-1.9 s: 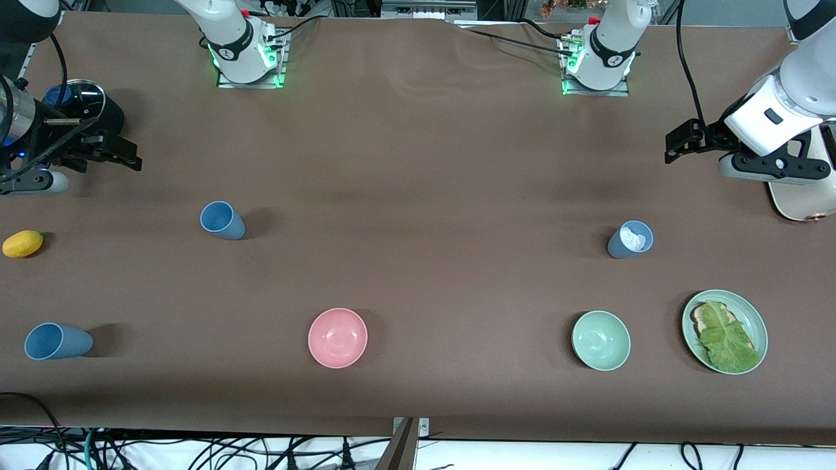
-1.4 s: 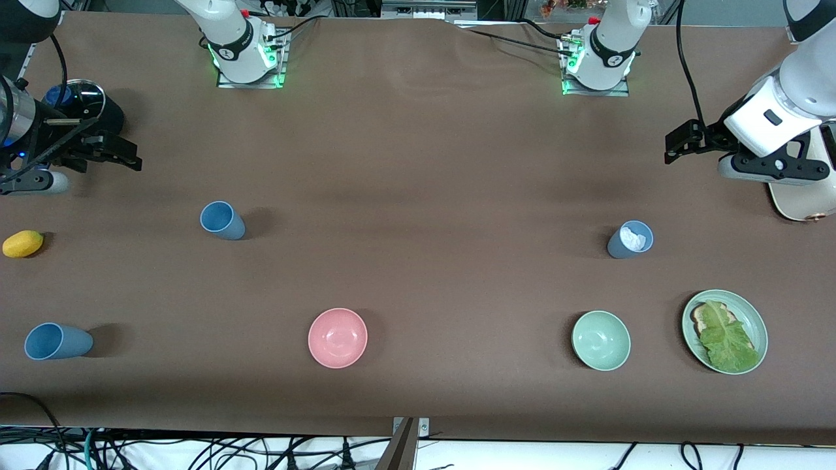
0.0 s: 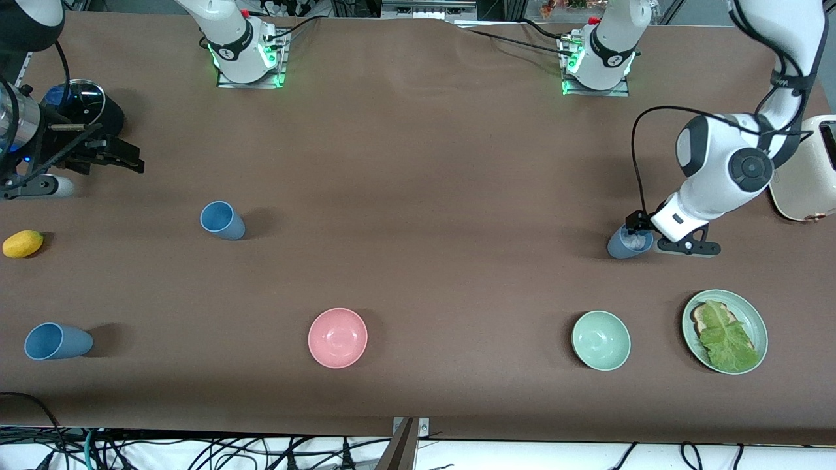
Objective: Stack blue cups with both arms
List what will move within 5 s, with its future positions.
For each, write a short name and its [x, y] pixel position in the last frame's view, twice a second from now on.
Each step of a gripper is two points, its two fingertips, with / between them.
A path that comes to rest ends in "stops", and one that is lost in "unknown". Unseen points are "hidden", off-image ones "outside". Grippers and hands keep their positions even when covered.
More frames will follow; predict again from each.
blue cup with white contents: [630, 240] [621, 235] [592, 231] [500, 211] [457, 208] [447, 206] [439, 205] stops
empty blue cup: [222, 221] [222, 221] [222, 221] [222, 221] [222, 221] [222, 221] [224, 221] [234, 221] [243, 221] [307, 204] [380, 186]
robot's left gripper: [631, 231]/[665, 234] [635, 235]/[643, 236] [610, 235]/[612, 235] [513, 211]/[516, 211] [472, 206]/[474, 206] [458, 202]/[460, 203] [451, 204]/[455, 204] [454, 190]/[483, 192] [537, 172]/[583, 174] [631, 161]/[681, 169] [652, 169]/[701, 176]
robot's right gripper: [91, 170]/[140, 168] [110, 181]/[156, 179] [144, 210]/[185, 209] [162, 217]/[199, 218] [173, 219]/[208, 220] [179, 218]/[214, 219] [193, 218]/[210, 219] [201, 217]/[203, 217] [222, 216]/[225, 217] [285, 203]/[287, 204] [372, 174]/[374, 175]

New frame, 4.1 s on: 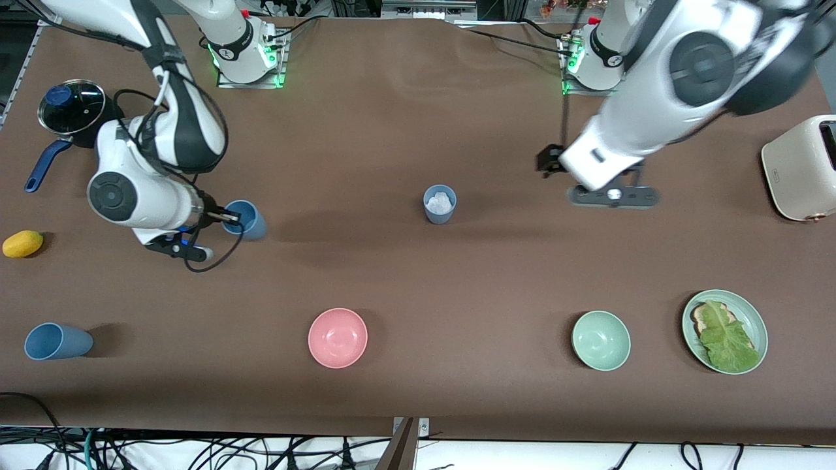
empty blue cup: [244, 221] [317, 202] [389, 183] [421, 180] [430, 187] [439, 193] stops
robot's left gripper: [550, 171]/[597, 174] [639, 164]/[690, 173] [652, 164]/[701, 171] [652, 158]/[701, 166] [655, 160]/[704, 167] stops
robot's right gripper: [228, 215]/[230, 216] [296, 199]/[299, 201] [380, 171]/[383, 173] [423, 167]/[425, 169] [427, 176]/[429, 178] [428, 180]/[430, 182] [418, 177]/[438, 195] [365, 189]/[396, 213] [265, 206]/[305, 221] [175, 207]/[219, 215] [121, 174]/[169, 180]

